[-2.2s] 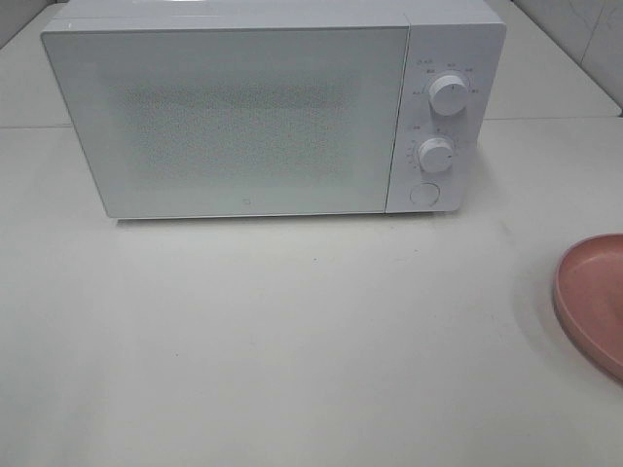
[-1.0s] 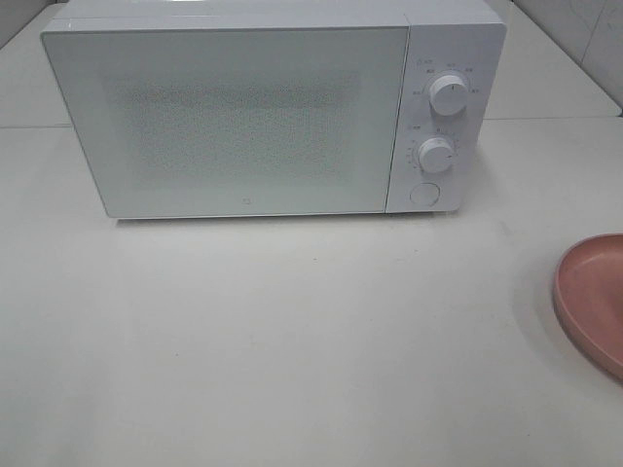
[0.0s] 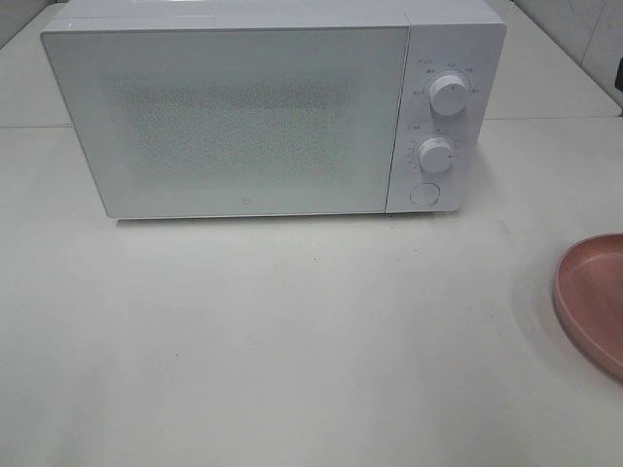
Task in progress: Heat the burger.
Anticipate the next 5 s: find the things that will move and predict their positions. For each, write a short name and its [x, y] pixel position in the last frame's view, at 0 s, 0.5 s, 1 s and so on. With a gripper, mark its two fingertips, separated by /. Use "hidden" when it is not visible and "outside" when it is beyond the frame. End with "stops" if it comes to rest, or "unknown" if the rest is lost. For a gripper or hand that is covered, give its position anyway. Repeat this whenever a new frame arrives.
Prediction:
black robot gripper: outside outside [550, 109]/[563, 105] [519, 137]/[531, 135] [479, 173]/[491, 171] [440, 208]/[451, 208] [467, 205]/[472, 199] [472, 216]/[474, 208] [465, 229]/[466, 221] [455, 230]/[456, 222] [445, 210]/[446, 202]

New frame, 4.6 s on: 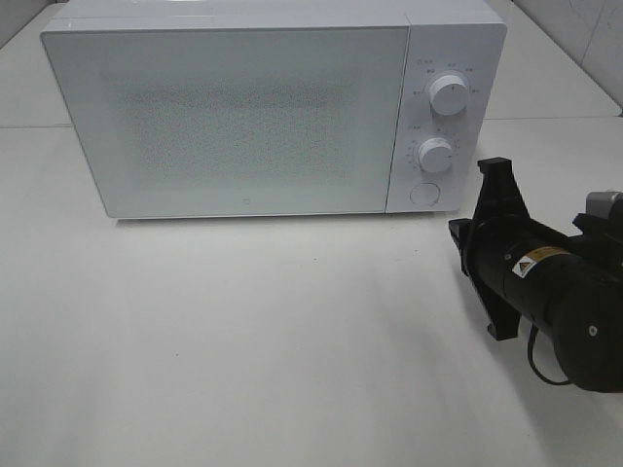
white microwave door: [236, 125] [236, 125] [236, 125] [236, 125] [236, 125] [236, 126] [230, 152] [180, 185] [139, 211] stops
black robot gripper: [453, 230]/[454, 222] [443, 205]/[444, 197] [432, 202]/[433, 194] [423, 198]/[423, 191] [423, 196]/[423, 190] [420, 196]/[420, 189] [419, 196]/[419, 189] [420, 195]/[420, 188] [422, 188]/[422, 181] [429, 200]/[429, 192] [441, 210]/[444, 204]

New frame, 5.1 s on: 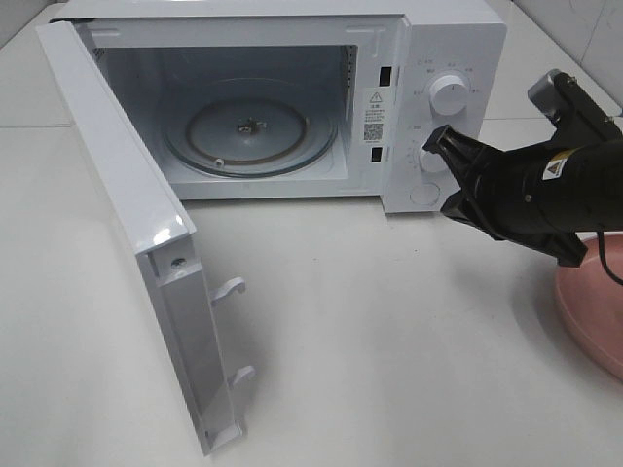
black robot gripper: [444, 211]/[447, 205] [479, 250]/[486, 248] [510, 274]/[520, 273] [509, 279]/[534, 270] [546, 286]/[609, 266] [550, 301]/[613, 281] [549, 319]/[612, 299] [538, 339]/[605, 321] [563, 338]/[593, 325] [577, 337]/[595, 325] [591, 333]/[607, 323]

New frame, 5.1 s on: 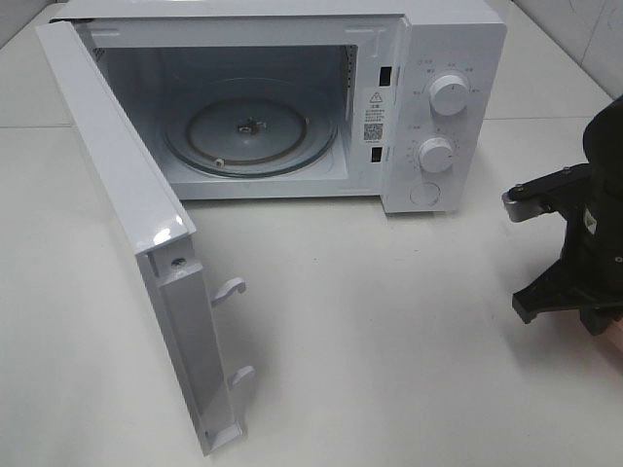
pink plate: [621, 311] hidden hidden hidden hidden [621, 306] [621, 304] [599, 297] [550, 281] [501, 265] [454, 253]
burger with lettuce: hidden hidden hidden hidden hidden hidden hidden [600, 250] [549, 230] [497, 210] [448, 195]
black robot gripper: [594, 332]/[609, 322] [610, 323]/[618, 315] outside outside outside outside outside [599, 346]/[603, 327] [570, 323]/[573, 304] [540, 301]/[542, 281] [508, 286]/[510, 267]

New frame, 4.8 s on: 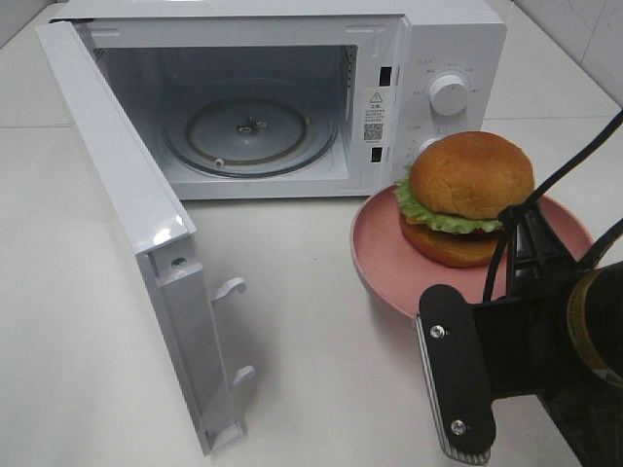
pink plate: [471, 255] [429, 250] [407, 255] [390, 262] [374, 253] [361, 227] [339, 215] [304, 205] [283, 194] [264, 180] [248, 166]
burger with lettuce: [466, 198] [421, 189] [395, 195] [374, 204] [357, 196] [345, 171] [324, 160] [292, 152] [274, 143] [258, 130] [247, 120]
black robot gripper: [522, 287]/[524, 268] [488, 285]/[490, 265] [478, 291]/[480, 272] [472, 299]/[474, 281] [464, 289]/[466, 272] [449, 263]/[451, 247] [420, 251]/[422, 235] [374, 238]/[376, 223] [345, 225]/[347, 210] [317, 208]/[319, 193] [294, 191]/[296, 176]

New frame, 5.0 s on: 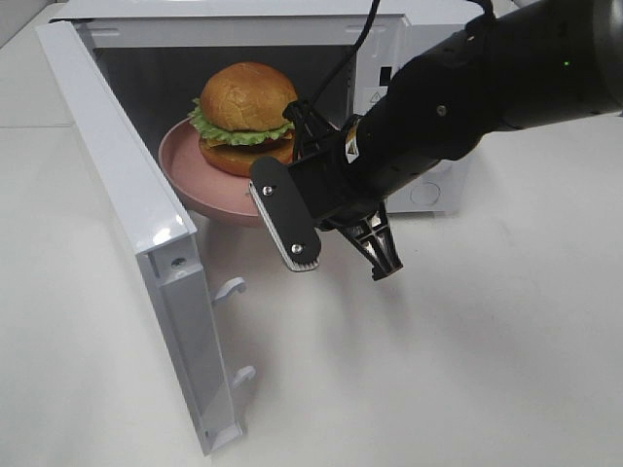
pink plate: [248, 166] [239, 160] [249, 151] [258, 143] [267, 134] stops
burger with lettuce: [247, 120] [238, 116] [248, 109] [258, 102] [268, 94] [268, 97] stops
black robot gripper: [294, 191]/[296, 176] [277, 180]/[279, 166] [282, 174]/[284, 160] [286, 167]/[288, 153] [290, 161]/[292, 147] [292, 173]/[294, 131] [297, 188]/[299, 113] [306, 190]/[308, 111] [324, 196]/[329, 113] [347, 202]/[370, 126] [396, 203]/[430, 150]

